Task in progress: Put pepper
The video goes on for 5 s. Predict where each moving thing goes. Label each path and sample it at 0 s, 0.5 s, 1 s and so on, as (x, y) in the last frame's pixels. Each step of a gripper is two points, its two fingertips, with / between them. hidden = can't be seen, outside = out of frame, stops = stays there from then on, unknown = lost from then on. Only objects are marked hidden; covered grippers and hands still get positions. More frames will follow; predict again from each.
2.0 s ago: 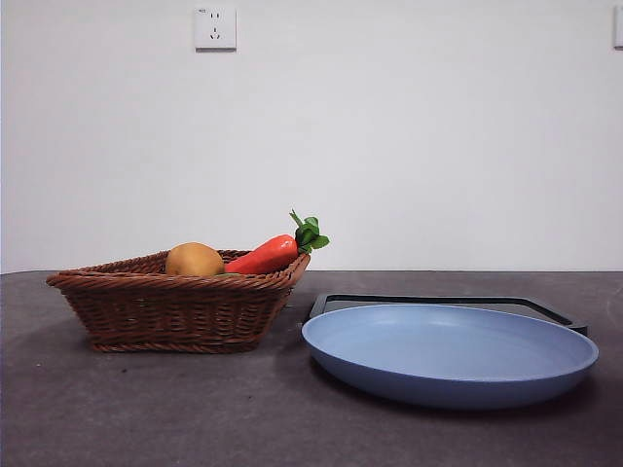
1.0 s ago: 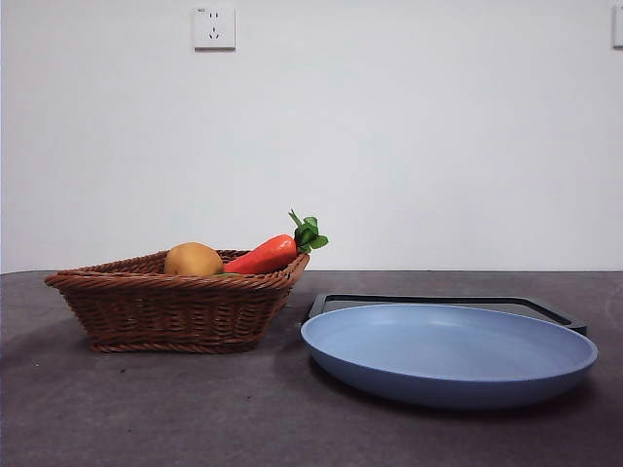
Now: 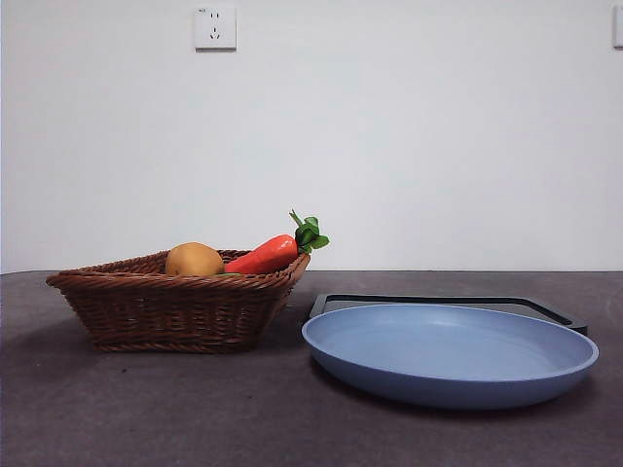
blue plate: (450, 355) (450, 355) (450, 355) (448, 355) (449, 334) (475, 198) (489, 104) (490, 100) (490, 100) (490, 100) (481, 118)
green pepper: (202, 291) (202, 291) (202, 291) (202, 291) (202, 291) (202, 291) (202, 291) (202, 291) (202, 291) hidden (211, 239)
left gripper: outside outside outside outside outside (97, 156)/(150, 135) (161, 251)/(209, 250) (169, 293)/(210, 294) (177, 299)/(201, 301) (173, 298)/(192, 304) (191, 246)/(208, 252)
right gripper: outside outside (574, 181)/(611, 205) (532, 306)/(578, 326) (540, 324)/(556, 332) (571, 178)/(588, 188) (604, 87)/(620, 101) (605, 84)/(621, 97) (605, 84)/(621, 97) (605, 84)/(621, 97) (594, 103)/(609, 115)

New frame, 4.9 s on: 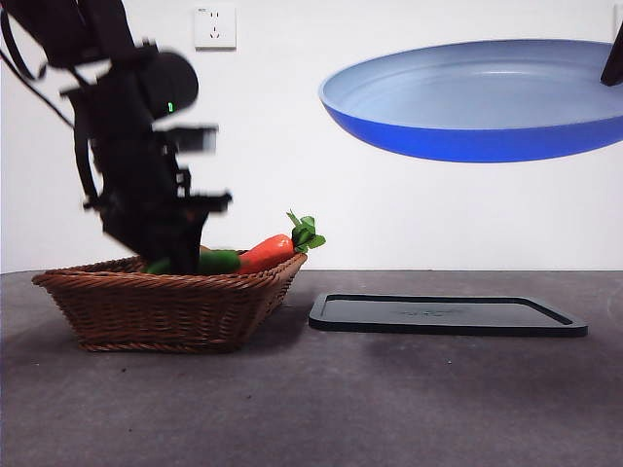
blue plate: (490, 100) (448, 187) (418, 215) (414, 219) (420, 215) (434, 238) (439, 287) (437, 299) stops
green pepper: (193, 267) (283, 133) (365, 146) (398, 200) (406, 200) (426, 226) (435, 277) (433, 289) stops
left gripper: (173, 272)/(187, 279) (262, 141)/(290, 147) (339, 159)/(370, 166) (368, 211)/(403, 217) (356, 157)/(395, 150) outside outside outside outside outside outside
right gripper: (605, 84)/(621, 97) (551, 177)/(564, 184) (516, 209)/(529, 215) (513, 212)/(528, 217) (520, 208)/(535, 214) (525, 236)/(536, 244) (518, 287)/(527, 295) (523, 260)/(534, 272) (555, 91)/(586, 112) outside outside

